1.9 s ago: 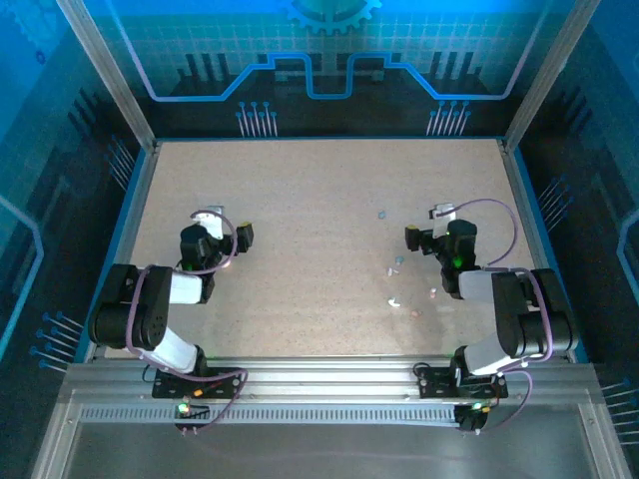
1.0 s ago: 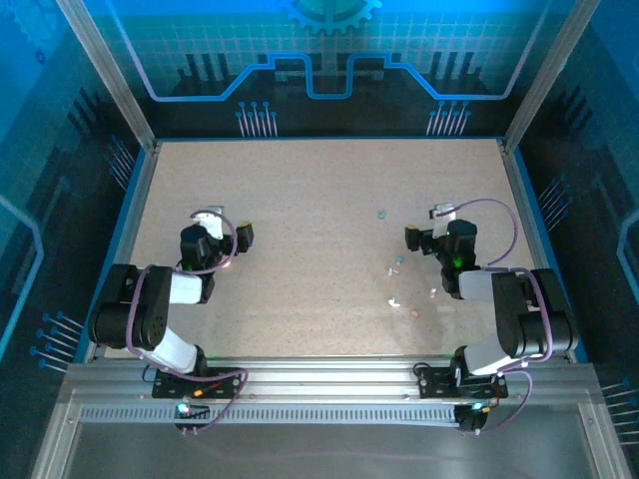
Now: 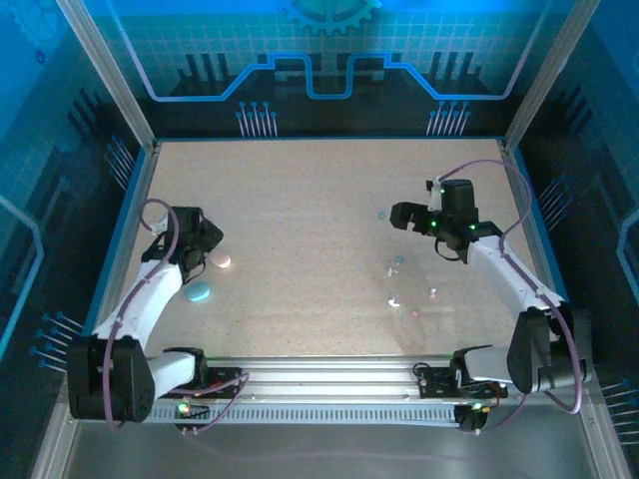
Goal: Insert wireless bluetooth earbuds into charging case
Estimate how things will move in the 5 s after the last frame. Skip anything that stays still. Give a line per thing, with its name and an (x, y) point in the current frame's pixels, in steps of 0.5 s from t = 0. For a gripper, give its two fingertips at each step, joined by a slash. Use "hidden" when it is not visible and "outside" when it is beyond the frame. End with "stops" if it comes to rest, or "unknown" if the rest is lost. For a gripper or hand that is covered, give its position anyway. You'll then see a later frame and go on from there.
pink charging case: (220, 259) (220, 259) (220, 259) (220, 259) (221, 259) (221, 258) (262, 269) (304, 280) (313, 283) stops
robot's left gripper: (186, 255)/(208, 234) (199, 266)/(216, 245) (208, 263)/(225, 246) (215, 264)/(228, 251) (212, 267)/(227, 252) (216, 264)/(225, 255) (282, 273)/(294, 266) (306, 285)/(318, 277) (304, 289)/(322, 276) (273, 262)/(300, 244) (225, 255)/(255, 237)
robot's right gripper: (400, 210)/(431, 218) (402, 209)/(433, 219) (403, 211)/(434, 224) (404, 214)/(435, 226) (405, 214)/(436, 227) (404, 217)/(436, 230) (404, 227)/(435, 239) (410, 229)/(442, 242) (409, 230)/(440, 242) (379, 241)/(402, 241) (327, 289)/(345, 269)

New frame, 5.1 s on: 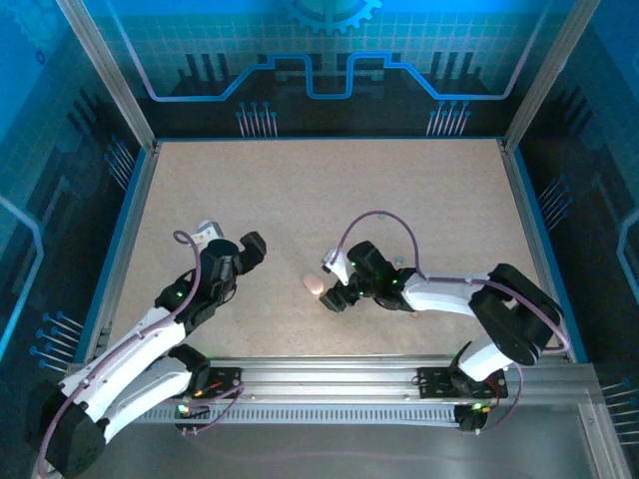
pink charging case: (313, 283) (314, 283) (314, 281) (323, 241) (329, 215) (332, 213) (333, 208) (332, 206) stops
robot's left gripper: (222, 255)/(252, 238) (218, 251)/(250, 236) (220, 250)/(253, 237) (247, 213)/(280, 212) (307, 207)/(324, 209) (321, 209)/(327, 209) (323, 205)/(327, 203) stops
robot's right gripper: (324, 291)/(341, 270) (313, 291)/(327, 272) (312, 287)/(318, 277) (327, 236)/(332, 224) (328, 224)/(332, 209) (328, 220)/(333, 203) (341, 219)/(352, 196) (335, 214)/(344, 194) (333, 215)/(341, 196) (331, 214)/(339, 196) (329, 213)/(337, 192)

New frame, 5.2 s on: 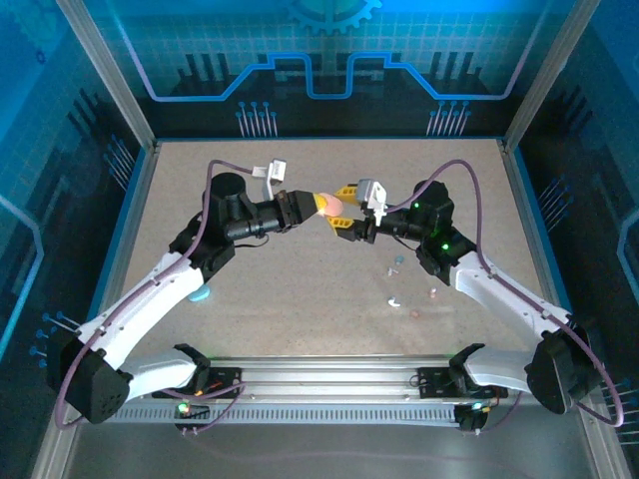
pink charging case: (329, 205) (324, 202) (323, 213) (324, 218) (324, 219) stops
robot's left gripper: (319, 203)/(323, 201) (314, 205)/(326, 204) (308, 210)/(320, 234) (313, 208)/(323, 233) (316, 211)/(325, 233) (317, 213)/(325, 233) (319, 212)/(326, 230) (319, 212)/(327, 232) (320, 216)/(326, 230) (321, 217)/(325, 230) (323, 222)/(327, 235)
robot's right gripper: (330, 214)/(337, 194) (330, 210)/(334, 196) (329, 219)/(328, 208) (330, 224)/(329, 213) (330, 225)/(329, 214) (330, 225)/(329, 214) (330, 225)/(329, 214) (331, 225)/(330, 214) (331, 227)/(330, 216) (332, 224)/(332, 210) (334, 211)/(337, 197)

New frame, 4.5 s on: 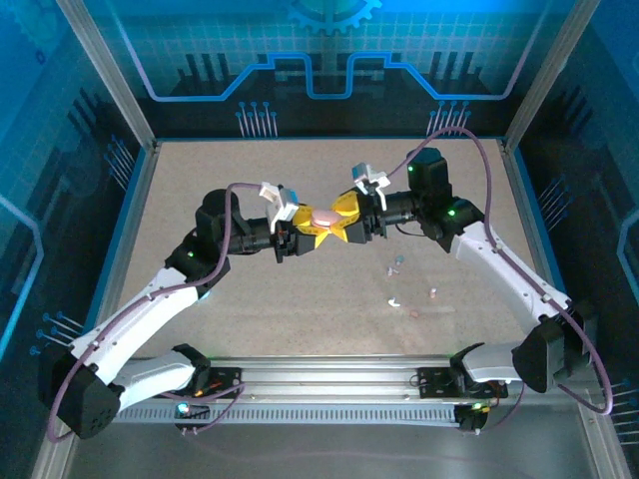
robot's left gripper: (321, 217)/(325, 230) (323, 223)/(327, 235) (323, 224)/(328, 238) (323, 219)/(331, 242) (326, 218)/(334, 241) (327, 222)/(333, 238) (326, 226)/(331, 240) (319, 221)/(326, 233) stops
robot's right gripper: (332, 224)/(332, 209) (334, 211)/(338, 197) (331, 214)/(332, 208) (331, 211)/(332, 208) (330, 212)/(331, 209) (330, 210)/(331, 207) (332, 212)/(337, 197) (416, 195)/(428, 200) (430, 287)/(443, 297) (428, 285)/(439, 291) (432, 289)/(437, 292)

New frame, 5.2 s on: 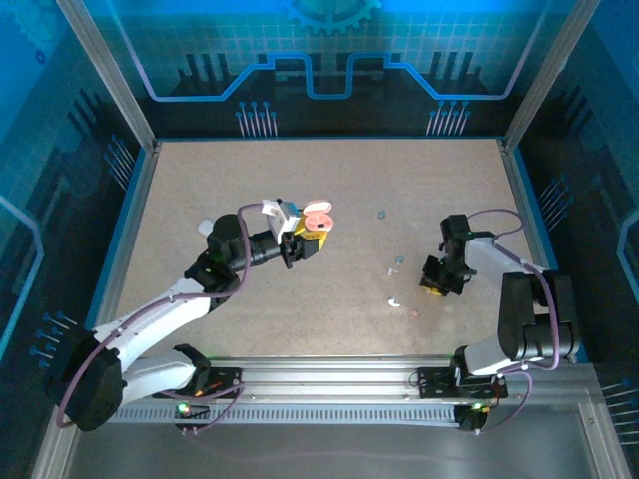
pink charging case: (318, 218) (305, 212) stops
pink earbud: (428, 289) (372, 261) (357, 268) (361, 268) (363, 268) (364, 267) (361, 268) (357, 270) stops
robot's left gripper: (317, 217)/(325, 230) (303, 211)/(313, 223) stops
robot's right gripper: (429, 286)/(434, 289) (372, 257)/(377, 259) (355, 265)/(362, 267) (360, 262)/(368, 265) (360, 262)/(374, 265) (357, 257)/(370, 260) (348, 261)/(360, 262) (333, 267)/(344, 266) (356, 261)/(371, 265) (353, 266)/(366, 270) (351, 266)/(362, 269)

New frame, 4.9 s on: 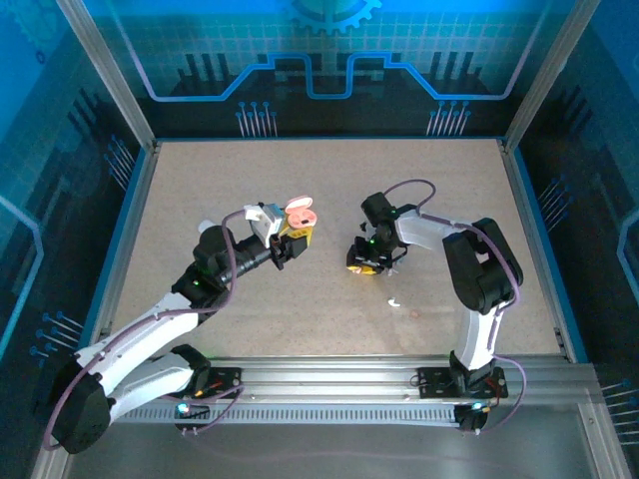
pink earbud: (357, 270) (348, 270) (339, 271) (337, 271) (336, 272) (336, 272) (337, 273) (337, 273) (337, 250) (334, 228) (334, 221)
robot's right gripper: (352, 266)/(363, 269) (344, 264)/(354, 268) (334, 261)/(345, 264) (331, 257)/(343, 259) (332, 264)/(342, 265) (332, 266)/(339, 267) (333, 268)/(340, 268) (334, 269)/(340, 269) (336, 245)/(339, 247) (332, 220)/(334, 223) (332, 214)/(333, 217)

